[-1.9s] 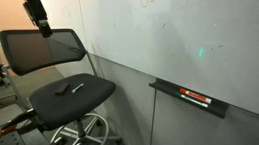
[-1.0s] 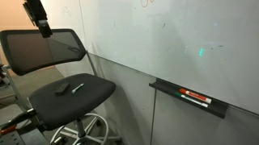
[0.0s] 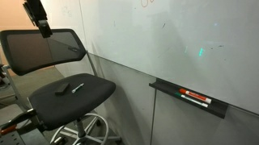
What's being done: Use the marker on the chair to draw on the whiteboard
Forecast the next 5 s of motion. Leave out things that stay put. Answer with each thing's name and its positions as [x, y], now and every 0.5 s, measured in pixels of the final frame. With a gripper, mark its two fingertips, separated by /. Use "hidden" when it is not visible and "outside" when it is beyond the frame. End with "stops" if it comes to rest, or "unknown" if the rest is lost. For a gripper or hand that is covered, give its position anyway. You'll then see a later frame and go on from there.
gripper: [49, 35]/[48, 38] [49, 40]/[45, 43] [45, 54]/[35, 57] [50, 60]/[37, 62] [64, 62]/[51, 64] [71, 71]/[59, 72] [74, 76]/[63, 76] [77, 79]/[66, 80] [80, 85]/[70, 85] [80, 89]/[70, 89] [78, 92]/[71, 91]

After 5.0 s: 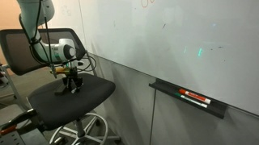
white marker with green tip: [77, 88] [75, 89] [75, 86] [77, 76] [85, 61] [95, 43] [101, 29] [104, 25] [106, 23] [108, 21] [111, 20]
gripper: [78, 92]/[71, 91] [74, 92]/[71, 92] [72, 91]/[70, 91] [76, 80]/[73, 81] [84, 64]/[82, 65] [96, 45]/[94, 46] [107, 30]/[105, 32] [109, 25]/[107, 28] [110, 26]/[108, 29] [113, 22]/[112, 25] [114, 24]/[113, 27]

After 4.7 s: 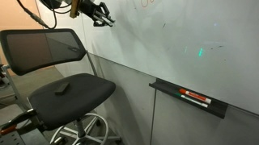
white marker with green tip: [109, 20] [111, 20] [114, 20] [115, 23] [116, 28] [117, 24] [119, 21] [114, 24] [107, 29] [103, 32] [102, 34]
gripper: [114, 22]/[112, 26] [116, 23]/[114, 27] [120, 21]/[119, 24] [121, 24]/[120, 28] [121, 28]/[120, 32] [122, 26]/[121, 29] [124, 21]/[124, 24] [121, 25]/[120, 28] [110, 31]/[108, 34] [106, 35]/[104, 38] [108, 36]/[106, 39]

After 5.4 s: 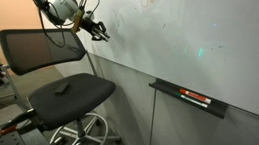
white marker with green tip: [104, 36] [108, 35] [110, 38] [111, 40] [114, 41] [118, 39] [118, 38] [109, 40] [94, 46] [75, 57] [57, 69]
gripper: [109, 38]/[108, 41] [113, 37]/[112, 40] [114, 39]/[113, 42] [115, 42]/[114, 44] [118, 43]/[117, 46] [122, 41]/[121, 43] [123, 37]/[122, 40] [118, 39]/[117, 42] [101, 47]/[100, 49] [77, 59]/[76, 61] [59, 72]/[56, 73]

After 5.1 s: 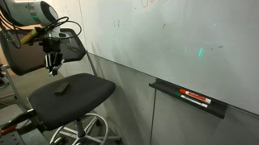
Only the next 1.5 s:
white marker with green tip: [53, 72] [50, 78] [53, 80] [55, 82]
gripper: [56, 75]/[53, 76] [52, 82]/[50, 83] [55, 82]/[52, 82] [58, 84]/[56, 85]

